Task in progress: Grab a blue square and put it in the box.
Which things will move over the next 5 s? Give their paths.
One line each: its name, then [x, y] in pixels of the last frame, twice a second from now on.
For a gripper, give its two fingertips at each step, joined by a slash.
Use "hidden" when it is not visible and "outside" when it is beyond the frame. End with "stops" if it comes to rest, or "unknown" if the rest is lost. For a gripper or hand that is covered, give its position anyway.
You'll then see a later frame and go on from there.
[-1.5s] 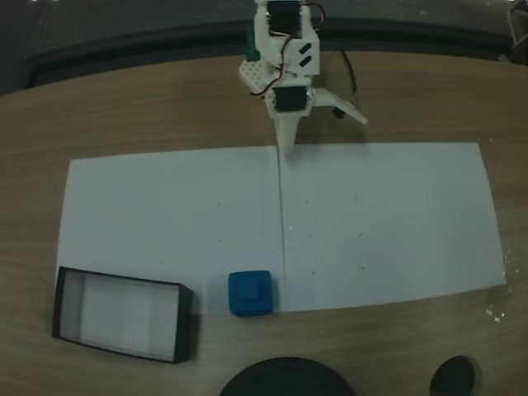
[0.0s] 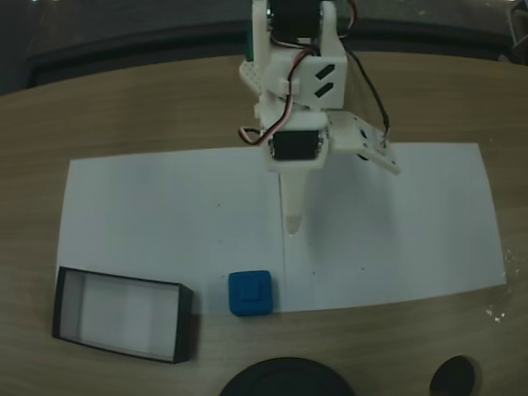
blue square block: [251, 293] [251, 293] [251, 293] [251, 293] [251, 293] [252, 294] [254, 295] [256, 295] [231, 292] [187, 287] [143, 282]
black open box: [122, 314] [122, 314] [122, 314] [122, 314] [122, 314] [122, 314] [122, 314] [122, 314] [115, 314] [104, 315] [92, 315]
white robot gripper: [292, 233]/[291, 229] [272, 282]/[273, 270] [258, 306]/[261, 282] [240, 311]/[245, 278] [220, 309]/[229, 276] [221, 313]/[229, 277] [235, 322]/[242, 280] [248, 319]/[252, 281] [224, 312]/[231, 277] [175, 302]/[189, 270] [126, 292]/[147, 263]

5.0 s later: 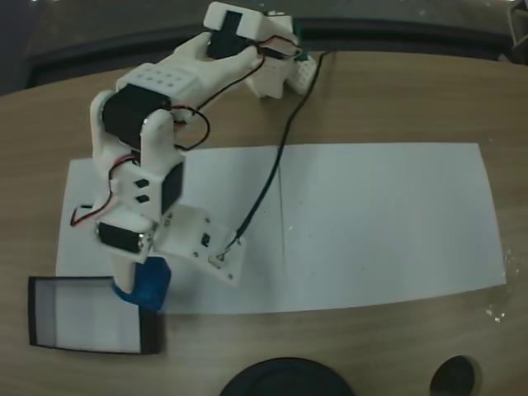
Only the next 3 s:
blue square block: [143, 282] [114, 302] [104, 314] [79, 310] [86, 308] stops
white robot gripper: [126, 292]/[147, 263] [98, 308]/[122, 276] [89, 322]/[111, 295] [138, 295]/[149, 276] [315, 223]/[314, 215] [343, 123]/[342, 120] [309, 141]/[309, 137]

